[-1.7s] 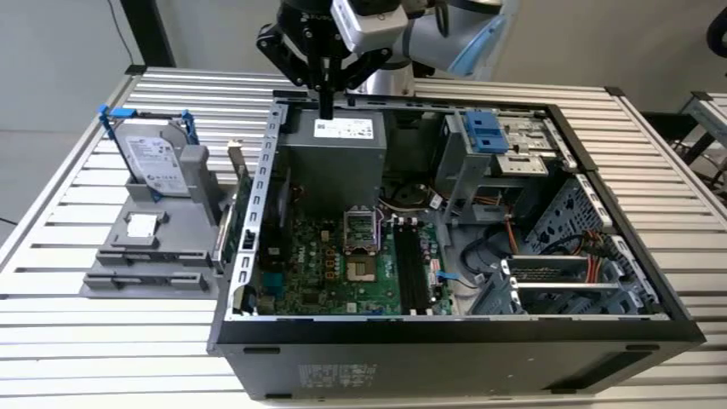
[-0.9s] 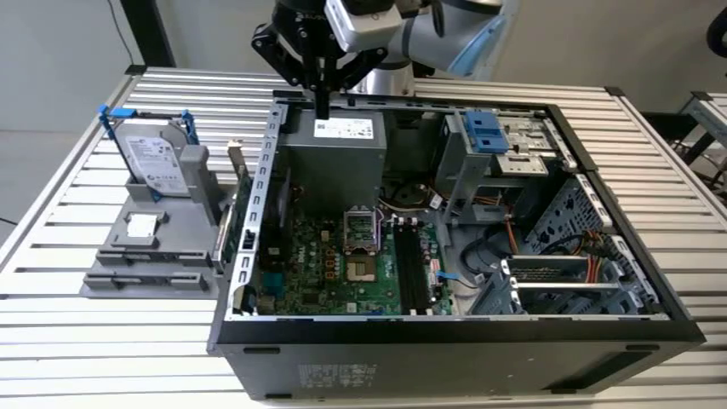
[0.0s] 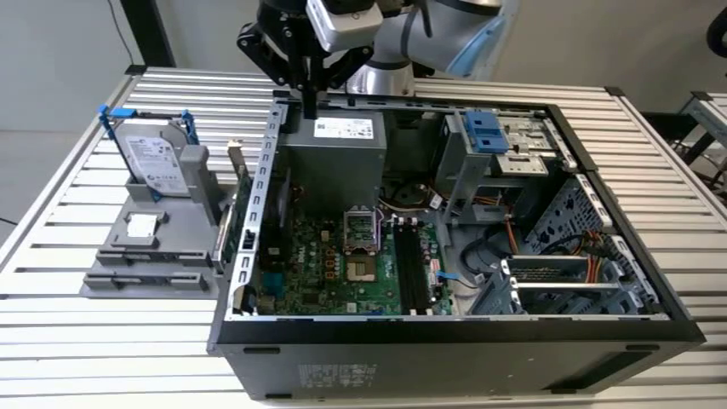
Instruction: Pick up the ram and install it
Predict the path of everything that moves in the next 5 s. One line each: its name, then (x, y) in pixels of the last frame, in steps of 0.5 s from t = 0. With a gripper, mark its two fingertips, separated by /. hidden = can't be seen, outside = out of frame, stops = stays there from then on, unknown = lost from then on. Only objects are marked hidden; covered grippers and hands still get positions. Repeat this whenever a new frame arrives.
gripper: (312, 114)/(312, 114) (307, 114)/(307, 114) (302, 114)/(302, 114) (297, 114)/(297, 114) (293, 114)/(293, 114) (289, 113)/(289, 113) (285, 113)/(285, 113) (281, 113)/(281, 113) (278, 113)/(278, 113) (274, 113)/(274, 113) (270, 113)/(270, 113)

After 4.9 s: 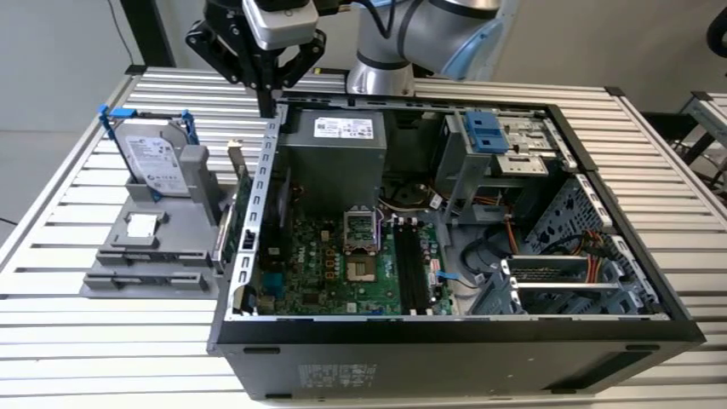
gripper: (271, 113)/(271, 113) (267, 113)/(267, 113) (263, 113)/(263, 113) (259, 112)/(259, 112) (255, 112)/(255, 112) (249, 112)/(249, 112) (243, 112)/(243, 112) (238, 112)/(238, 112) (235, 112)/(235, 112) (231, 112)/(231, 112) (227, 111)/(227, 111)

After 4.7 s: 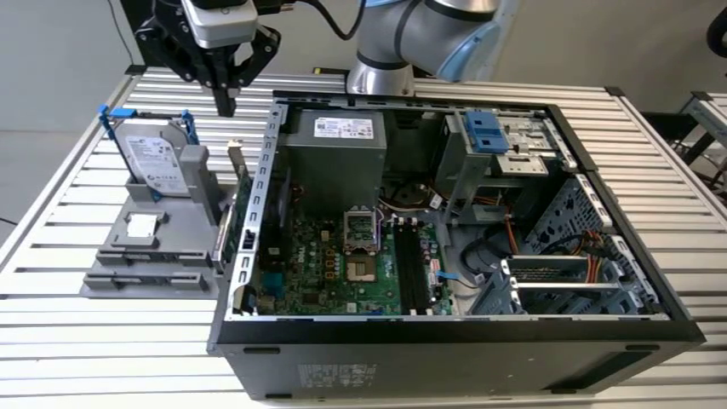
gripper: (230, 111)/(230, 111) (226, 111)/(226, 111) (223, 111)/(223, 111) (220, 111)/(220, 111) (217, 111)/(217, 111) (214, 111)/(214, 111) (211, 111)/(211, 111) (208, 111)/(208, 111) (205, 111)/(205, 111) (202, 110)/(202, 110) (199, 110)/(199, 110)

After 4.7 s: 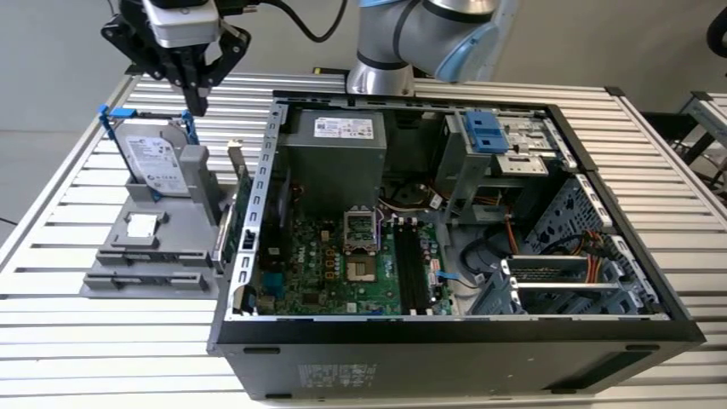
gripper: (201, 110)/(201, 110) (198, 110)/(198, 110) (195, 110)/(195, 110) (192, 110)/(192, 110) (184, 110)/(184, 110) (173, 109)/(173, 109) (162, 109)/(162, 109) (154, 108)/(154, 108) (148, 108)/(148, 108) (142, 108)/(142, 108) (137, 108)/(137, 108)

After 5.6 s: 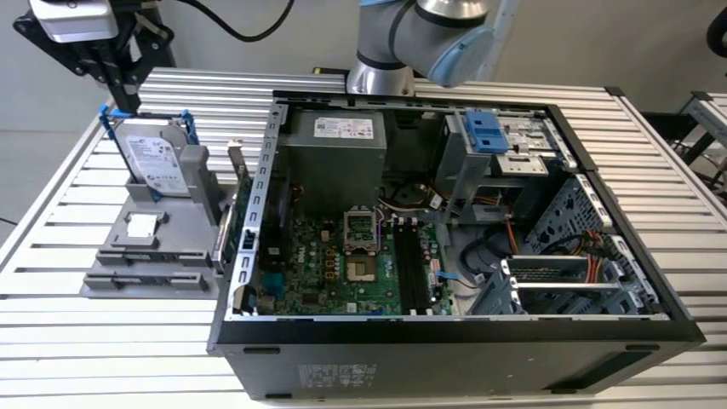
gripper: (131, 107)/(131, 107) (127, 107)/(127, 107) (123, 107)/(123, 107) (118, 106)/(118, 106) (124, 107)/(124, 107) (126, 106)/(126, 106) (125, 106)/(125, 106) (124, 109)/(124, 109) (121, 115)/(121, 115) (118, 120)/(118, 120) (116, 122)/(116, 122)

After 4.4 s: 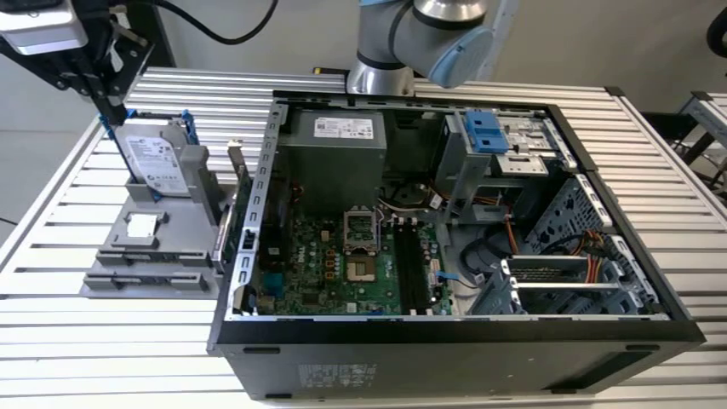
gripper: (119, 119)/(119, 119) (117, 122)/(117, 122) (115, 123)/(115, 123) (114, 125)/(114, 125) (113, 125)/(113, 125) (112, 126)/(112, 126) (111, 127)/(111, 127) (111, 127)/(111, 127) (109, 128)/(109, 128) (105, 133)/(105, 133) (101, 138)/(101, 138)

